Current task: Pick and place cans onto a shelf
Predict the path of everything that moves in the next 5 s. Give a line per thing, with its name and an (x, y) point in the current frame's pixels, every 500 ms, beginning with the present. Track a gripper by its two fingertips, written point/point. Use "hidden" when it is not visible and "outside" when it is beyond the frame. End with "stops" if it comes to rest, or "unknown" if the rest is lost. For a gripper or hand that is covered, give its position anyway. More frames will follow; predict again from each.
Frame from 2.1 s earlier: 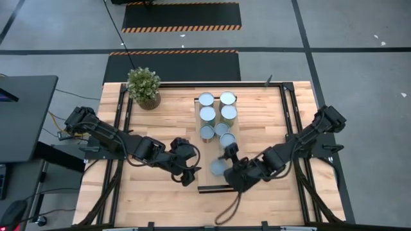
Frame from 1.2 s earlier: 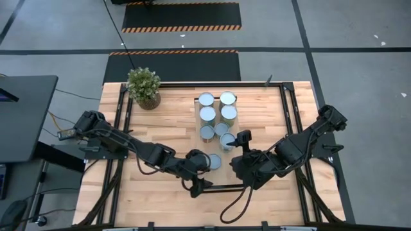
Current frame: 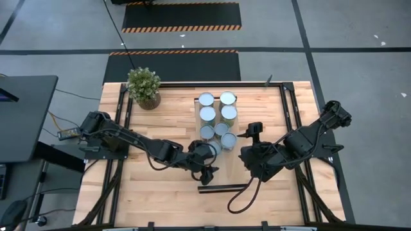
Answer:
short silver-lidded can: (214, 148) (213, 148) (213, 148) (214, 148) (214, 148) (214, 149) (214, 149) (214, 151) (213, 155) (213, 159) (216, 161)
robot's left gripper: (213, 158)/(219, 169) (204, 158)/(209, 170) (200, 142)/(204, 153) (203, 138)/(205, 146) (203, 134)/(206, 142) (205, 133)/(208, 141) (207, 138)/(208, 146) (213, 146)/(215, 153) (215, 157)/(216, 163) (217, 166)/(218, 172) (201, 141)/(204, 147)
robot's right gripper: (239, 155)/(238, 136) (244, 155)/(244, 136) (243, 156)/(243, 137) (244, 158)/(244, 138) (248, 154)/(251, 136) (242, 148)/(247, 131) (239, 141)/(245, 124) (243, 143)/(248, 126) (248, 143)/(253, 125) (249, 145)/(253, 127) (249, 147)/(254, 129)

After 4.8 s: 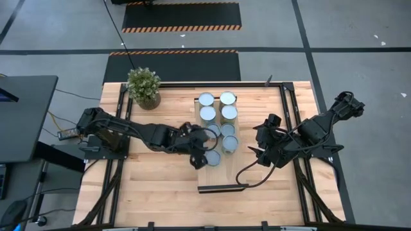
short silver-lidded can: (213, 158) (220, 164) (227, 167) (233, 170) (234, 171) (233, 166) (233, 164) (231, 162) (227, 163) stops
robot's left gripper: (206, 144)/(209, 150) (205, 149)/(208, 155) (218, 159)/(221, 165) (216, 162)/(218, 169) (215, 164)/(217, 171) (217, 164)/(218, 171) (216, 165)/(217, 172) (216, 164)/(217, 172) (207, 164)/(208, 172) (196, 160)/(196, 165) (187, 151)/(187, 152)
robot's right gripper: (248, 146)/(253, 128) (248, 147)/(253, 129) (248, 147)/(253, 130) (248, 167)/(250, 147) (241, 181)/(242, 162) (237, 176)/(239, 159) (238, 171)/(240, 154) (239, 165)/(242, 149) (245, 160)/(249, 143) (261, 158)/(266, 141) (264, 154)/(267, 139)

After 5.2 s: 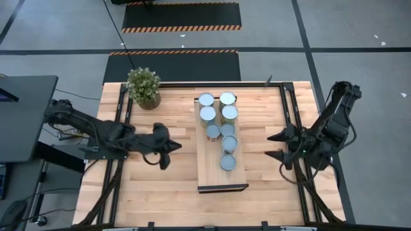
robot's left gripper: (182, 147)/(182, 147) (172, 132)/(172, 132) (164, 123)/(164, 123) (160, 123)/(160, 123) (159, 124)/(159, 124) (158, 119)/(158, 119) (159, 122)/(159, 123) stops
robot's right gripper: (265, 152)/(267, 139) (266, 139)/(269, 129) (268, 129)/(270, 122) (265, 127)/(265, 124) (260, 126)/(260, 125) (254, 123)/(254, 123) (260, 109)/(260, 109) stops

